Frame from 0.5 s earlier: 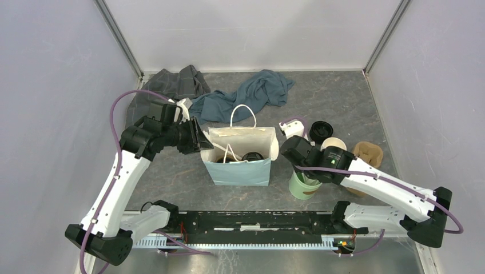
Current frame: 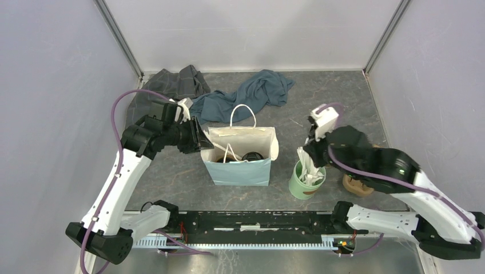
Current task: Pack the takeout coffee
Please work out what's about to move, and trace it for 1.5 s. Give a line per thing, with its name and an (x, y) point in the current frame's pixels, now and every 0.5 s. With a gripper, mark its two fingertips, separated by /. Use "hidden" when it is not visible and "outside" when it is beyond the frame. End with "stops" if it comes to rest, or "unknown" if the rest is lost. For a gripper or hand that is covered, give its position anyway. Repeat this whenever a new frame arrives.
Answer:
white paper-wrapped straw: (306, 154) (299, 126) (245, 125) (235, 158)
robot's right gripper: (304, 146)/(304, 146) (300, 113)/(300, 113) (246, 114)/(246, 114) (242, 159)/(252, 139)

